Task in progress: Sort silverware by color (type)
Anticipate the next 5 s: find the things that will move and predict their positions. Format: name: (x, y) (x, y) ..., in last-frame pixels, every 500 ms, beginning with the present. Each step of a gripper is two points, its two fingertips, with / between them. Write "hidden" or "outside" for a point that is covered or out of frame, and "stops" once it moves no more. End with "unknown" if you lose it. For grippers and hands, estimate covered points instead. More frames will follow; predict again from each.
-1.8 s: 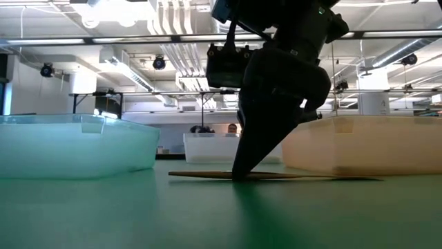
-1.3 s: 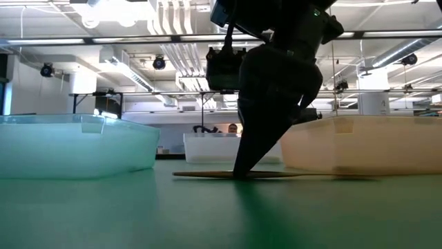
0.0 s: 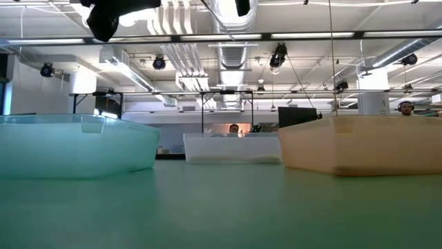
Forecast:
wooden knife: hidden hidden hidden (209, 25) (203, 66) (198, 108) (193, 149) (207, 155) (222, 161) (236, 167) (236, 167)
robot's left gripper: (161, 1)/outside (180, 7)/outside (194, 24)/(200, 16) (195, 30)/(206, 16) (196, 33)/(207, 20) (201, 27)/(204, 25) (188, 32)/(188, 32) (149, 33)/(149, 33) (162, 66)/(162, 58) (204, 93)/(197, 85) (227, 129)/(219, 124)
robot's right gripper: outside outside outside outside outside outside (205, 1)/(205, 1) (253, 23)/(254, 23) (279, 47)/(279, 47) (299, 58)/(300, 63) (328, 63)/(330, 67)

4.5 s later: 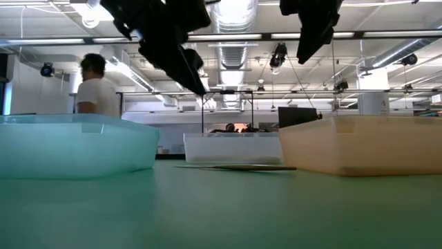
wooden knife: (236, 167) (236, 167) (236, 167) (240, 167) (233, 162) (222, 142) (170, 105) (101, 103) (83, 135) (93, 169) (93, 169)
robot's left gripper: (204, 93)/(197, 85) (227, 129)/(219, 124) (235, 152)/(227, 151) (237, 190)/(233, 191) (236, 194)/(235, 195) (233, 141)/(233, 141) (195, 110)/(195, 110) (99, 102)/(98, 102) (83, 122)/(82, 119) (123, 50)/(121, 45) outside
robot's right gripper: (299, 58)/(300, 63) (328, 63)/(330, 67) (328, 63)/(330, 67) (328, 63)/(330, 67) (328, 63)/(330, 67) (328, 63)/(330, 67) (328, 64)/(330, 67) (328, 64)/(330, 67) (331, 61)/(332, 65) (331, 64)/(333, 72) (323, 58)/(322, 69)

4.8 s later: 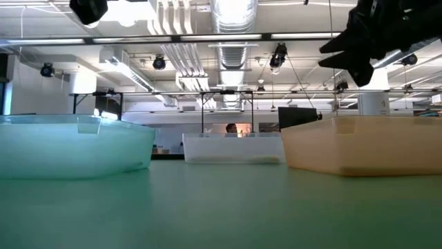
robot's left gripper: outside (100, 12)/(99, 7) (107, 50)/(104, 45) (107, 73)/(105, 69) (104, 58)/(102, 54) stops
robot's right gripper: (320, 50)/(319, 61) (327, 71)/(326, 82) (326, 85)/(328, 95) (327, 88)/(329, 97) (333, 81)/(333, 91) (340, 60)/(338, 72) stops

